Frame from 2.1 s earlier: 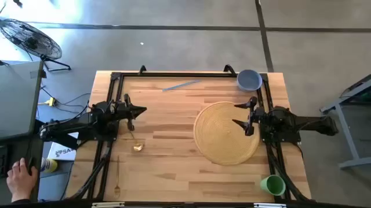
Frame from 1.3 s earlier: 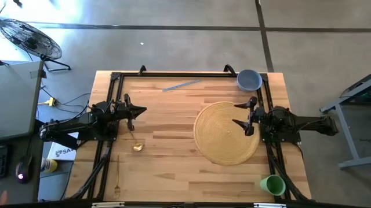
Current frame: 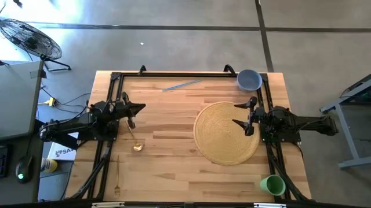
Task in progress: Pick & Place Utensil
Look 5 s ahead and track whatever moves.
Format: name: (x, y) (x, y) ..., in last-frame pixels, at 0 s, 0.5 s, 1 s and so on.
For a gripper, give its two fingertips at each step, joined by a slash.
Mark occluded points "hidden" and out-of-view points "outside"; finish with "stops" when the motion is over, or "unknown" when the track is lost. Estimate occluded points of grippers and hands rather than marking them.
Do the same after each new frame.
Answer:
robot's left gripper: (145, 105)/(146, 106) (145, 105)/(145, 105) (151, 116)/(151, 116) (156, 112)/(156, 113) (156, 131)/(154, 137) (153, 156)/(150, 162) (153, 161)/(150, 167) (156, 154)/(154, 160) (158, 148)/(157, 154) (160, 143)/(159, 149) (160, 138)/(160, 144)
robot's right gripper: (232, 119)/(234, 106) (232, 119)/(234, 106) (232, 119)/(234, 106) (232, 119)/(234, 106) (232, 119)/(234, 106) (232, 119)/(234, 106) (232, 119)/(234, 106) (235, 117)/(236, 104) (251, 111)/(247, 98) (231, 103)/(236, 95) (231, 94)/(242, 89)

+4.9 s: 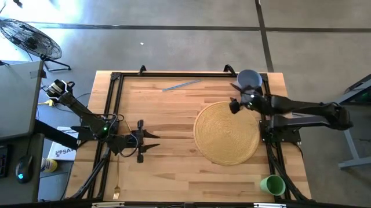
blue bowl: (249, 80) (249, 80) (249, 80) (249, 81) (249, 81) (249, 82) (248, 85) (244, 91) (235, 112) (231, 121) (230, 123)
robot's left gripper: (160, 138)/(160, 144) (160, 138)/(160, 144) (160, 138)/(160, 145) (160, 138)/(160, 144) (160, 139)/(160, 145) (160, 141)/(160, 147) (160, 141)/(160, 147) (161, 141)/(160, 147) (163, 136)/(163, 143) (167, 130)/(168, 136) (168, 135)/(168, 141)
robot's right gripper: (230, 97)/(241, 91) (234, 86)/(245, 84) (233, 86)/(243, 85) (234, 84)/(242, 83) (236, 85)/(239, 84) (237, 85)/(238, 85) (237, 87)/(237, 87) (233, 98)/(233, 98) (225, 122)/(225, 122) (223, 137)/(223, 137) (223, 137)/(223, 137)

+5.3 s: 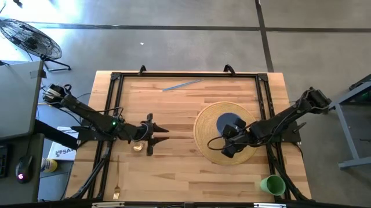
robot's left gripper: (169, 132)/(169, 137) (171, 135)/(171, 141) (171, 134)/(171, 139) (171, 132)/(172, 137) (175, 135)/(175, 141) (175, 136)/(176, 141) (178, 137)/(178, 142) (180, 136)/(180, 142) (180, 141)/(179, 147) stops
robot's right gripper: (223, 137)/(223, 137) (222, 137)/(222, 137) (222, 140)/(222, 138) (223, 143)/(225, 138) (224, 150)/(225, 142) (236, 166)/(237, 157) (251, 181)/(252, 171) (261, 187)/(266, 180) (264, 189)/(271, 183) (260, 193)/(267, 187) (263, 188)/(269, 182)

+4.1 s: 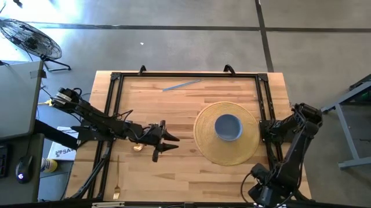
robot's right gripper: (263, 190)/(270, 185) (260, 193)/(266, 187) (262, 187)/(268, 182) (264, 186)/(266, 184) (266, 185)/(266, 185) (259, 183)/(259, 183) (250, 181)/(250, 180) (240, 186)/(240, 186) (236, 185)/(238, 181) (241, 186)/(244, 178) (251, 183)/(254, 169)

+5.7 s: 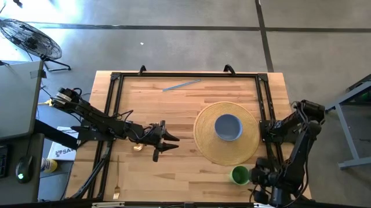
green cup: (239, 175) (237, 176) (232, 176) (230, 175) (231, 176) (230, 176) (229, 176) (229, 175) (229, 173) (232, 152) (239, 107)
robot's right gripper: (248, 189)/(250, 171) (239, 186)/(239, 169) (234, 187)/(233, 169) (232, 185)/(231, 167) (231, 187)/(230, 169) (231, 186)/(230, 168) (229, 186)/(229, 168) (224, 184)/(224, 166) (223, 184)/(224, 168) (221, 159)/(226, 144) (230, 106)/(241, 97)

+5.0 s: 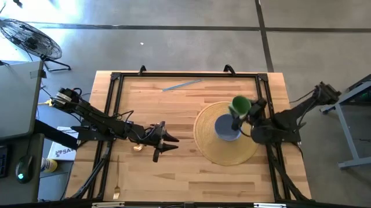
green cup: (239, 107) (246, 96) (246, 100) (246, 103) (244, 105) stops
robot's right gripper: (230, 106)/(241, 97) (237, 95)/(250, 90) (237, 99)/(249, 95) (238, 102)/(249, 99) (235, 105)/(248, 100) (234, 107)/(246, 103) (235, 108)/(248, 103) (238, 111)/(251, 107) (239, 110)/(252, 106) (238, 112)/(251, 107) (239, 118)/(251, 114)

